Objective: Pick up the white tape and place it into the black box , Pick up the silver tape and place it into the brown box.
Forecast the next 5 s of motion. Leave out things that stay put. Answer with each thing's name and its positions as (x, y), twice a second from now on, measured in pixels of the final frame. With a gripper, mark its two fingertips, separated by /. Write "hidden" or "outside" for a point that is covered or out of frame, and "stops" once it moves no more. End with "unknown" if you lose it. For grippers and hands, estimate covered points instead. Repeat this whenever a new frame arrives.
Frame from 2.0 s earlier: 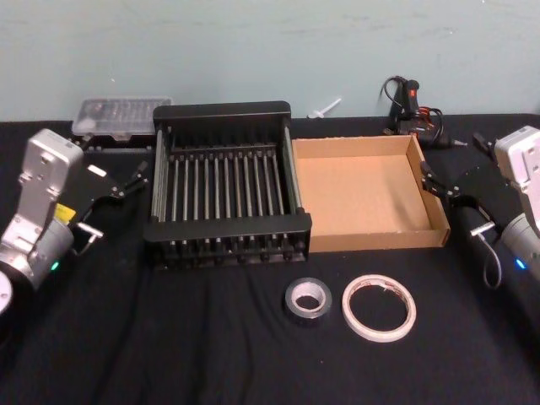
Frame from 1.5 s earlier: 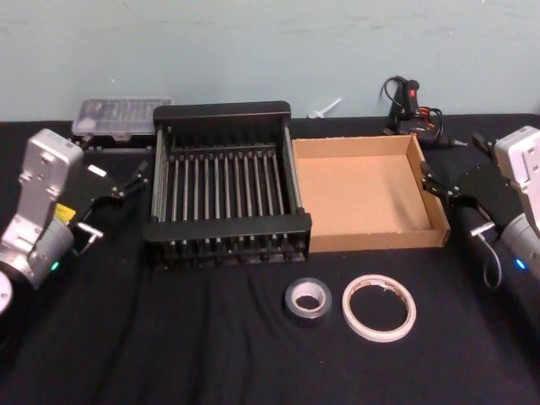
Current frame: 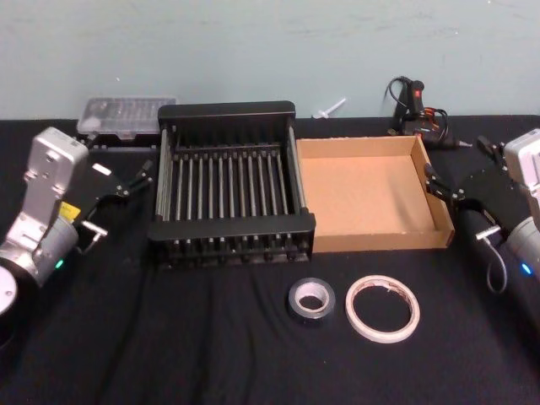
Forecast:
robot's right gripper: (427, 165)/(477, 141) (414, 177)/(464, 153) (398, 209)/(446, 185) (388, 260)/(432, 235) (382, 286)/(424, 262) (381, 296)/(422, 272) (379, 302)/(420, 278) (379, 304)/(419, 279) (383, 301)/(414, 281) (394, 295)/(406, 287) (399, 293)/(404, 290)

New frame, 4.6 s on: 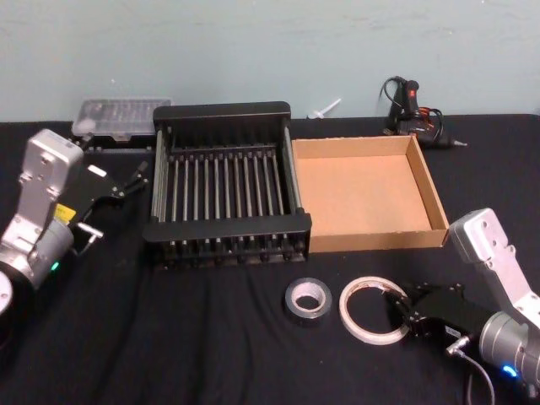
white tape roll: (375, 311) (377, 315) (381, 292) (401, 244) (376, 193) (352, 143) (291, 127) (251, 143) (248, 153) (248, 176) (248, 192)
robot's right gripper: (396, 294)/(405, 289) (399, 293)/(404, 290) (405, 268)/(410, 265) (422, 218)/(427, 216) (416, 156)/(421, 153) (368, 118)/(373, 114) (308, 103)/(313, 99) (267, 121)/(271, 118) (263, 132)/(267, 129) (257, 134)/(270, 123) (248, 140)/(278, 116)

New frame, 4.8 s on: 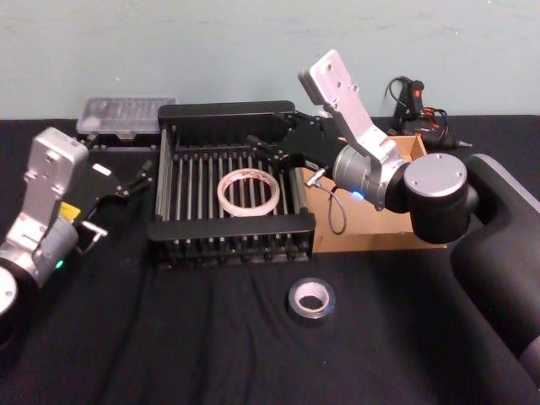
robot's right gripper: (251, 137)/(274, 119) (245, 143)/(282, 113) (246, 143)/(283, 112) (284, 141)/(323, 112) (330, 171)/(371, 142) (342, 226)/(383, 195) (330, 270)/(368, 239) (313, 284)/(350, 252) (311, 291)/(347, 259) (307, 295)/(343, 263) (308, 294)/(342, 263)

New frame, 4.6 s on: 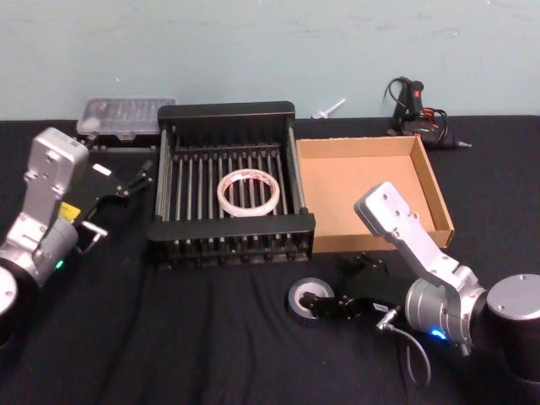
silver tape roll: (311, 301) (314, 299) (317, 298) (320, 295) (323, 288) (346, 252) (362, 208) (366, 174) (365, 151) (357, 156) (349, 165)
robot's right gripper: (307, 295)/(342, 263) (309, 293)/(340, 264) (318, 285)/(333, 271) (324, 281)/(330, 276) (330, 270)/(336, 265) (353, 236)/(359, 230) (370, 191)/(378, 186) (380, 152)/(388, 148) (380, 136)/(387, 133) (367, 144)/(374, 141) (360, 155)/(367, 152)

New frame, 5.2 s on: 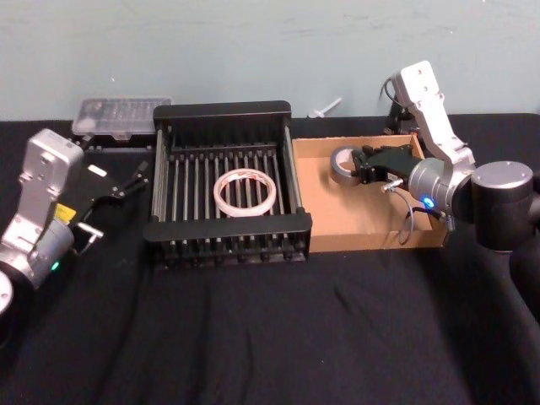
silver tape roll: (349, 166) (346, 181) stops
robot's right gripper: (360, 154)/(367, 152) (353, 156)/(373, 148) (344, 159)/(382, 145) (343, 160)/(383, 145) (351, 151)/(393, 135) (377, 140)/(424, 123) (383, 154)/(432, 136) stops

